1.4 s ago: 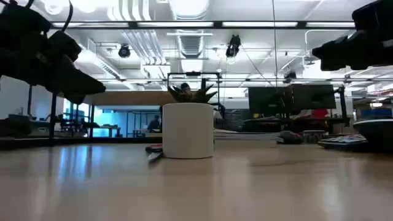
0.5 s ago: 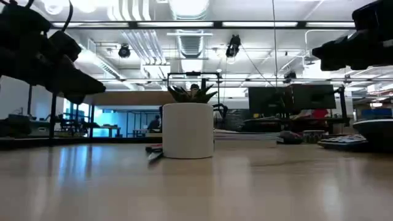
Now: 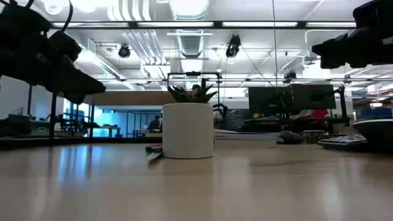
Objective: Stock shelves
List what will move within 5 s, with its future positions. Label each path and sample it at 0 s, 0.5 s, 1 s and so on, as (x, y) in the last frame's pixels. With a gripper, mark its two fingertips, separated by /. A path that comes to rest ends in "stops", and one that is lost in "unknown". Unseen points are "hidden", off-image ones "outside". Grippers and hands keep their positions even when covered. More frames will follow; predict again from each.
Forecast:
small white pot with succulent: (189, 125) (189, 125) (189, 125) (189, 125) (189, 125) (189, 125) (189, 125) (189, 123) (187, 74) (173, 50) (171, 68)
left gripper: (103, 85)/(106, 89) (103, 71)/(106, 77) (103, 58)/(107, 66) (105, 52)/(112, 64) (111, 57)/(122, 77) (113, 69)/(124, 88) (114, 73)/(123, 90) (114, 74)/(123, 90) (119, 78)/(125, 90) stops
right gripper: (311, 48)/(321, 65) (294, 45)/(299, 58) (277, 41)/(277, 52) (257, 52)/(255, 63) (234, 83)/(233, 99) (206, 115)/(214, 124) (170, 129)/(186, 131) (158, 129)/(173, 130) (159, 65)/(174, 72) (151, 49)/(165, 54) (154, 68)/(169, 71)

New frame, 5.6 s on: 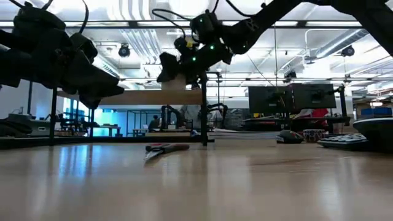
left gripper: (119, 80)/(124, 90) (119, 78)/(125, 89) (130, 72)/(135, 81) (140, 65)/(145, 74) (163, 70)/(164, 73) (182, 73)/(179, 72) (183, 73)/(180, 72) (183, 72)/(180, 71) (169, 61)/(166, 62) (159, 63)/(156, 65) (158, 65)/(154, 68)
right gripper: (157, 81)/(173, 83) (155, 85)/(176, 86) (164, 49)/(181, 53) (173, 13)/(186, 20) (191, 21)/(203, 33) (206, 30)/(218, 45) (211, 41)/(223, 52) (216, 51)/(228, 59) (254, 76)/(259, 76) (282, 105)/(285, 104) (288, 112)/(308, 104)

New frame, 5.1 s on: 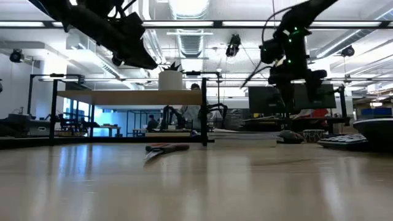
left gripper: (158, 66)/(154, 68) (158, 66)/(154, 69) (158, 67)/(154, 69) (158, 67)/(154, 70) (158, 67)/(154, 70) (158, 67)/(154, 70) (157, 68)/(153, 72) (155, 70)/(151, 74) stops
right gripper: (289, 112)/(312, 103) (289, 116)/(314, 110) (289, 120)/(317, 117) (288, 124)/(318, 122) (284, 122)/(313, 122) (284, 121)/(310, 120) (285, 119)/(308, 117) (290, 113)/(310, 109) (300, 86)/(321, 86) outside outside

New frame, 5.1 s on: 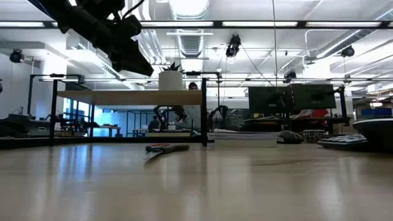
large white pot with wooden base: hidden hidden hidden hidden hidden hidden (382, 77) (336, 80) (256, 77) (198, 66) (157, 52)
left gripper: (154, 71)/(151, 76) (154, 71)/(151, 76) (154, 71)/(151, 76) (151, 56)/(148, 61) (148, 42)/(145, 47) (137, 20)/(135, 28) (134, 17)/(133, 25) (135, 23)/(134, 31) (136, 32)/(136, 39) (134, 34)/(134, 41) (129, 31)/(130, 38)
right gripper: outside outside outside outside outside outside outside (318, 69)/(297, 66) (278, 73)/(259, 66) (224, 74)/(210, 64) (179, 71)/(172, 59)

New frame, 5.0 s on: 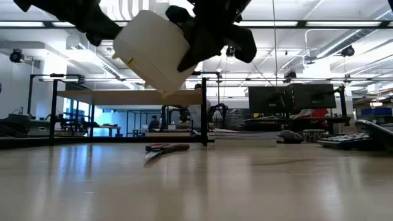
small white pot with succulent: (171, 79) (171, 79) (171, 79) (171, 79) (171, 79) (169, 79) (168, 79) (162, 78) (153, 76) (147, 76) (143, 77)
large white pot with wooden base: (157, 52) (146, 40) (144, 25) (152, 25) (174, 32) (183, 47) (193, 62) (190, 66) (182, 66) (176, 64) (171, 63)
left gripper: (129, 31)/(130, 38) (121, 19)/(122, 26) (117, 11)/(116, 18) (117, 23)/(115, 28) (116, 40)/(112, 42) (117, 47)/(114, 50) (119, 55)/(116, 57) (126, 66)/(123, 69) (136, 73)/(133, 75) (139, 73)/(136, 75) (133, 70)/(130, 71)
right gripper: (179, 71)/(172, 59) (162, 57)/(160, 50) (147, 39)/(153, 38) (151, 36)/(158, 34) (170, 39)/(176, 36) (176, 52)/(182, 48) (182, 65)/(187, 61) (179, 65)/(185, 62) (171, 61)/(178, 59) (165, 58)/(171, 57) (160, 56)/(167, 56)

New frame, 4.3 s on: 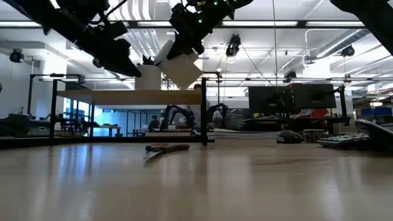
small white pot with succulent: (148, 76) (145, 77) (141, 77) (138, 77) (134, 77) (127, 77) (126, 78) stops
large white pot with wooden base: (178, 64) (173, 64) (168, 63) (163, 62) (155, 58) (148, 61) (157, 64) (166, 67) (172, 70) stops
left gripper: (142, 75)/(139, 77) (136, 71)/(133, 73) (130, 68)/(127, 69) (123, 64)/(121, 65) (122, 60)/(120, 61) (123, 61)/(121, 63) (123, 63)/(121, 65) stops
right gripper: (167, 58)/(173, 58) (162, 57)/(169, 56) (158, 55)/(164, 55) (153, 53)/(160, 53) (145, 48)/(152, 48) (138, 50)/(145, 51) (148, 56)/(155, 56) (158, 62)/(165, 61) (166, 67)/(173, 64) (163, 64)/(172, 63) (162, 56)/(175, 58)

